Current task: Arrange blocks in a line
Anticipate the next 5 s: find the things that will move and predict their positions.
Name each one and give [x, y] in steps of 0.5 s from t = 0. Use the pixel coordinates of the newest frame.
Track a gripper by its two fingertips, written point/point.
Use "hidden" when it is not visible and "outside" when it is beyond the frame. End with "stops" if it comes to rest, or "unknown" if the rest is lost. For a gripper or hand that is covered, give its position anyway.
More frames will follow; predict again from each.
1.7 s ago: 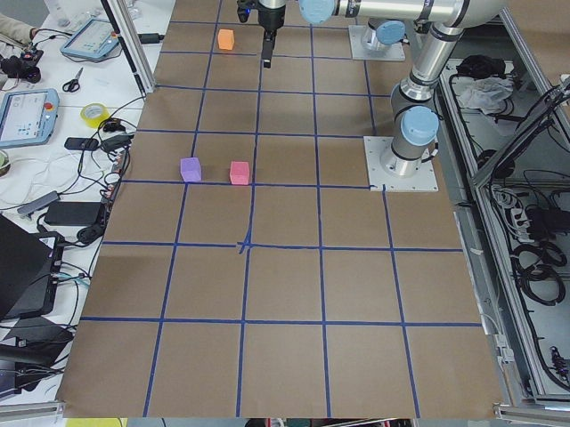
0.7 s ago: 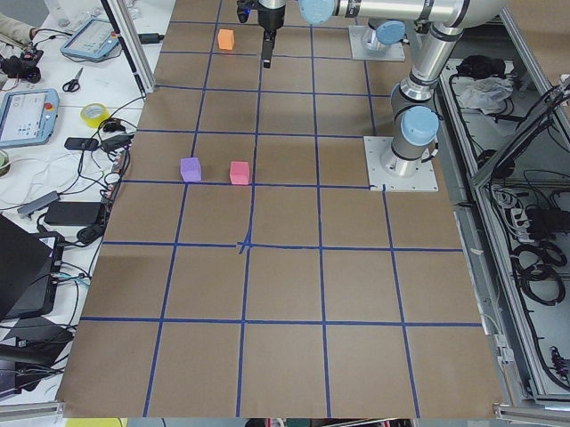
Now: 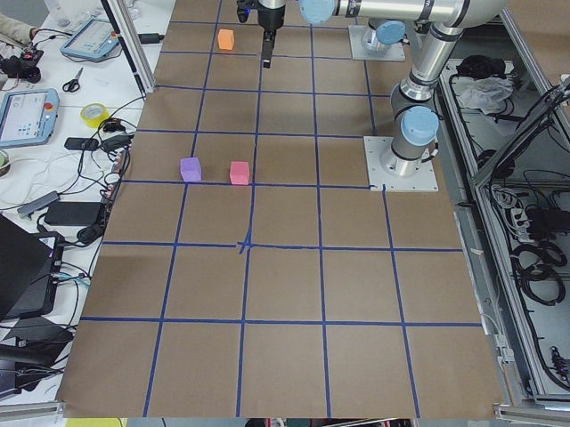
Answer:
orange block: [226, 39] [226, 39] [226, 39] [226, 39] [226, 39] [226, 39] [225, 39] [224, 38] [223, 37] [222, 52] [221, 69]
robot's right gripper: outside outside [227, 5]/outside [218, 25]/[222, 14] [224, 36]/[227, 25] [227, 42]/[229, 31] [226, 47]/[228, 36] [226, 47]/[228, 40] [223, 44]/[225, 37] [221, 59]/[221, 51] [221, 80]/[222, 72]

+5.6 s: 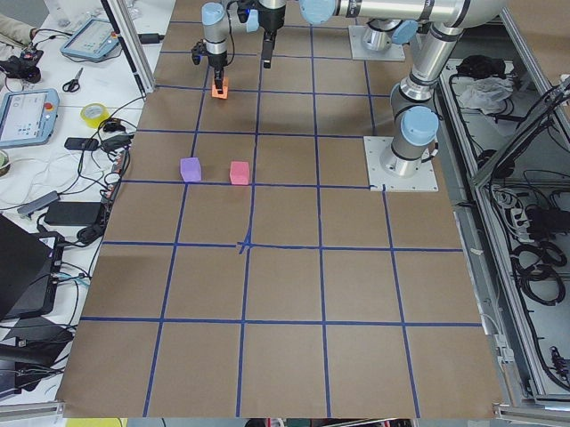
orange block: [220, 87] [221, 90] [221, 91] [221, 91] [221, 91] [221, 91] [221, 91] [221, 91] [221, 91] [219, 93] [215, 100]
robot's left gripper: [267, 69]/[270, 52] [267, 69]/[270, 52] [267, 69]/[270, 52] [265, 71]/[268, 54] [249, 80]/[252, 63] [240, 82]/[243, 64] [229, 87]/[230, 73] [225, 93]/[224, 78] [221, 99]/[220, 84] [222, 101]/[221, 90] [218, 101]/[217, 92]
robot's right gripper: [220, 94]/[221, 86] [221, 97]/[222, 88] [219, 92]/[221, 79] [220, 50]/[223, 37] [248, 7]/outside outside outside outside stops

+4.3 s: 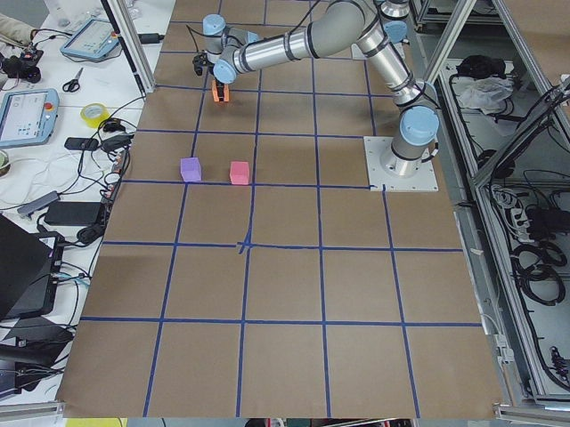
orange block: [221, 91] [217, 97] [212, 104] [211, 117] [211, 135] [212, 153] [213, 161] [214, 165] [215, 168] stops
robot's left gripper: [222, 101]/[220, 88] [220, 99]/[219, 91] [213, 108]/[212, 98] [212, 132]/[213, 122] [211, 156]/[213, 144] [211, 166]/[213, 155] [211, 170]/[214, 159] [214, 177]/[217, 165] [216, 180]/[218, 168] [216, 169]/[221, 150] [229, 123]/[235, 106]

